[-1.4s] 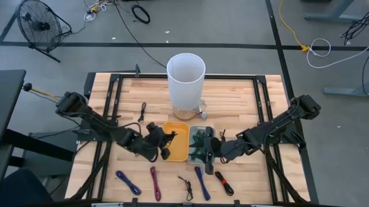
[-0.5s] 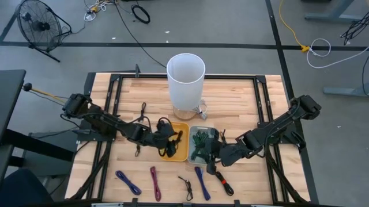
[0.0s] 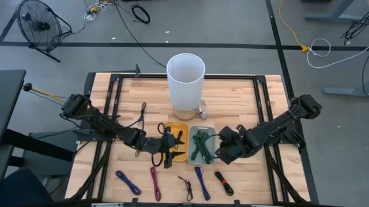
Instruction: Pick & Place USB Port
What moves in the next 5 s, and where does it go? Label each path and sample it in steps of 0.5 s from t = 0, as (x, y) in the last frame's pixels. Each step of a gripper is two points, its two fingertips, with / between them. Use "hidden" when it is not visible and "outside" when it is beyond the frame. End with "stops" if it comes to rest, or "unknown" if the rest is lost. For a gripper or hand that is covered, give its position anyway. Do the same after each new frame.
small black cable: hidden hidden hidden (223, 140) (223, 139) (220, 132) (209, 144) (196, 154) (191, 153) stops
robot's left gripper: (185, 143)/(185, 152) (185, 144)/(185, 152) (185, 144)/(185, 152) (185, 144)/(185, 153) (185, 144)/(185, 153) (185, 144)/(186, 153) (187, 144)/(187, 153) (190, 151)/(188, 160) (190, 152)/(188, 161) (190, 150)/(188, 160) (191, 148)/(189, 158)
robot's right gripper: (221, 142)/(225, 138) (224, 144)/(229, 140) (223, 143)/(228, 139) (221, 142)/(225, 139) (224, 140)/(225, 140) (221, 134)/(221, 133) (208, 145)/(208, 145) (197, 154)/(197, 154) (193, 154)/(193, 154) stops

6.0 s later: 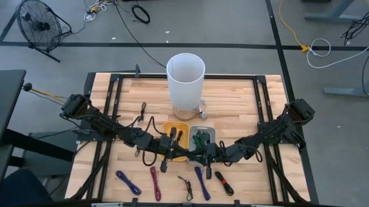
small black cable: (187, 154) (183, 152) (171, 147) (168, 148) stops
robot's left gripper: (190, 154)/(190, 154) (186, 149)/(186, 149) (173, 141)/(174, 141) (170, 134)/(173, 138) (170, 131)/(174, 137) (173, 133)/(175, 139) stops
robot's right gripper: (187, 157)/(187, 154) (188, 155)/(189, 149) (190, 154)/(191, 148) (190, 154)/(191, 148) (190, 158)/(190, 152) (208, 178)/(208, 174) (223, 182)/(225, 179) (224, 180)/(226, 177) (222, 180)/(226, 175) (222, 182)/(225, 177) (223, 180)/(224, 180)

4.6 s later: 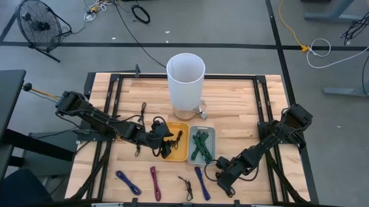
black cable with red strap: (225, 183) (226, 183) (220, 170) (207, 155) (196, 148) (190, 143) (187, 143) (186, 141) (174, 141) stops
robot's left gripper: (174, 135)/(176, 141) (174, 135)/(176, 141) (174, 135)/(177, 141) (184, 138)/(185, 146) (188, 140)/(188, 148) (189, 141)/(187, 150) (188, 140)/(188, 144) (186, 139)/(186, 141) (173, 141)/(174, 142) (170, 140)/(171, 142) (169, 137)/(173, 143)
robot's right gripper: (221, 182)/(225, 177) (224, 180)/(224, 179) (219, 169)/(219, 169) (208, 147)/(208, 147) (195, 142)/(195, 142) (189, 139)/(189, 139) (187, 140)/(187, 140) (187, 143)/(187, 138) (191, 143)/(191, 136) stops

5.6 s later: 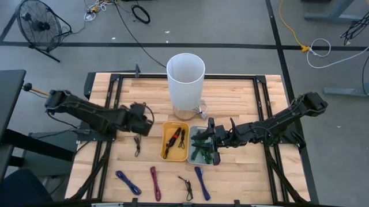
small black cable: (142, 112) (142, 112) (142, 112) (142, 112) (143, 112) (146, 113) (153, 120) (164, 140) (171, 144) (174, 141) (177, 141)
robot's left gripper: (140, 112)/(145, 115) (138, 105)/(144, 108) (135, 109)/(142, 111) (139, 110)/(145, 113) (141, 112)/(145, 114) (144, 114)/(145, 114) (153, 119)/(153, 119) (163, 144)/(163, 144) (173, 142)/(173, 142) (173, 139)/(173, 140) (172, 137)/(174, 142)

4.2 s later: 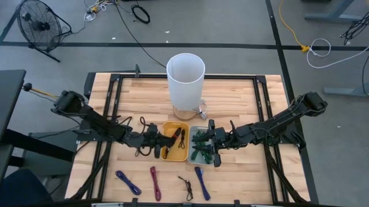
small black cable: (137, 145) (137, 145) (137, 145) (137, 145) (137, 145) (137, 145) (137, 145) (137, 145) (139, 146) (144, 146) (150, 145)
robot's left gripper: (174, 140)/(174, 140) (173, 138)/(174, 141) (172, 137)/(174, 142) (159, 151)/(160, 155) (137, 147)/(139, 149) (134, 143)/(137, 144) (134, 144)/(137, 145) (136, 145)/(138, 147) (135, 146)/(139, 149) (137, 145)/(138, 146) (150, 146)/(150, 146)

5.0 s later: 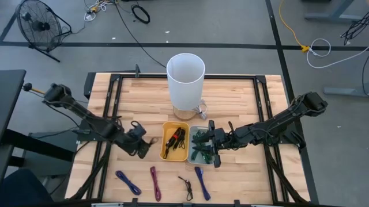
small black cable: (150, 145) (163, 142) (176, 139) (179, 139) stops
robot's left gripper: (150, 146)/(150, 146) (169, 143)/(169, 143) (178, 136)/(178, 136) (177, 134)/(179, 137) (167, 157)/(167, 161) (135, 178)/(136, 184) (129, 183)/(129, 190) (129, 183)/(127, 187) (131, 184)/(130, 186) (134, 187)/(133, 189) (134, 185)/(131, 192)

